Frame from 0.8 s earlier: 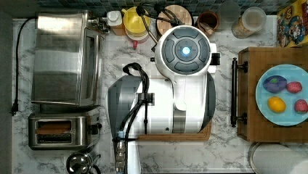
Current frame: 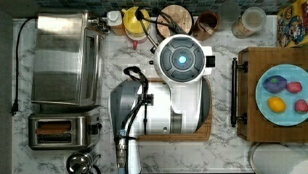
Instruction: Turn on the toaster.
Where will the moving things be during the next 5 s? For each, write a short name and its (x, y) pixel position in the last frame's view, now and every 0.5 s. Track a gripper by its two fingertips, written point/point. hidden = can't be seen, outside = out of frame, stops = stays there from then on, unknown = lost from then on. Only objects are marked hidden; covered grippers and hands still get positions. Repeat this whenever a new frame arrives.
gripper: (172, 65)/(168, 61) (160, 87)/(156, 84) (134, 110)/(129, 108) (112, 122)/(108, 121) (106, 138)/(102, 138) (100, 136)/(95, 136) (95, 133)/(91, 133) (97, 132)/(93, 132) (98, 130)/(93, 131) (98, 130)/(94, 130) (99, 128)/(95, 128)

